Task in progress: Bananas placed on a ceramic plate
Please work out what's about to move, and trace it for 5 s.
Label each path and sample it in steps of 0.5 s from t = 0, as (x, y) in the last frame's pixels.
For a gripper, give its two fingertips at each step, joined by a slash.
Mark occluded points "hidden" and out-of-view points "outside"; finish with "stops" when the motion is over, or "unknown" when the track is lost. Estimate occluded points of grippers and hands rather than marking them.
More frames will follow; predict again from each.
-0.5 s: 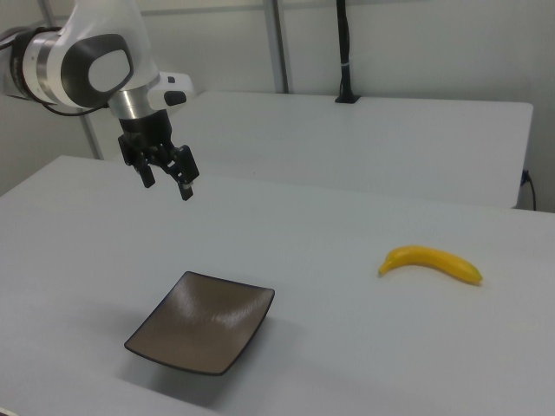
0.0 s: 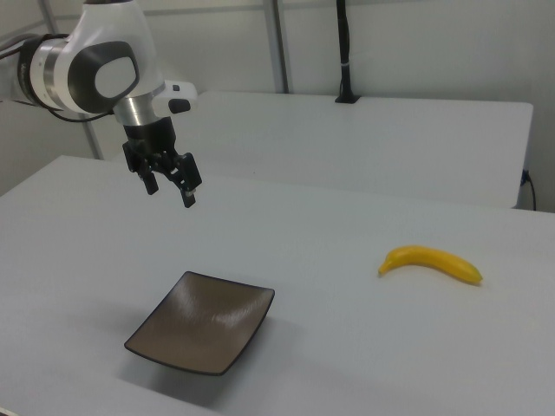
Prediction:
yellow banana: (431, 260) (431, 260) (431, 260) (431, 260) (431, 260) (431, 260) (432, 260) (435, 259) (439, 258) (433, 230) (396, 220)
gripper: (191, 205)/(157, 194) (194, 206)/(162, 194) (226, 201)/(201, 182) (295, 209)/(280, 184) (360, 225)/(347, 196) (397, 234)/(384, 203) (421, 256)/(407, 225) (424, 276)/(410, 247) (423, 265)/(417, 254) (422, 239)/(416, 228) (379, 218)/(373, 207)

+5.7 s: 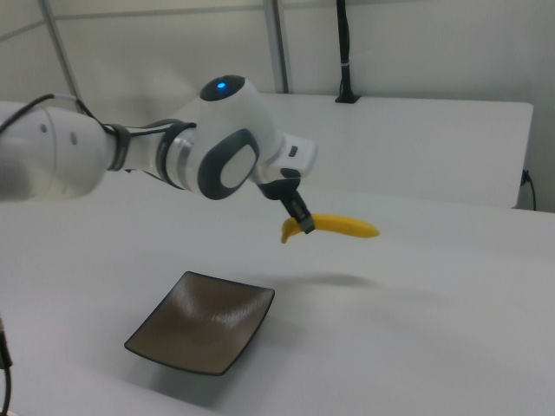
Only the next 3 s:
yellow banana: (330, 225) (276, 245) (232, 272) (215, 321) (213, 323) stops
gripper: (311, 231)/(304, 221) (254, 247)/(247, 238) (213, 267)/(200, 252) (220, 250)/(198, 230) (218, 219)/(181, 211) (192, 204)/(154, 198) unknown

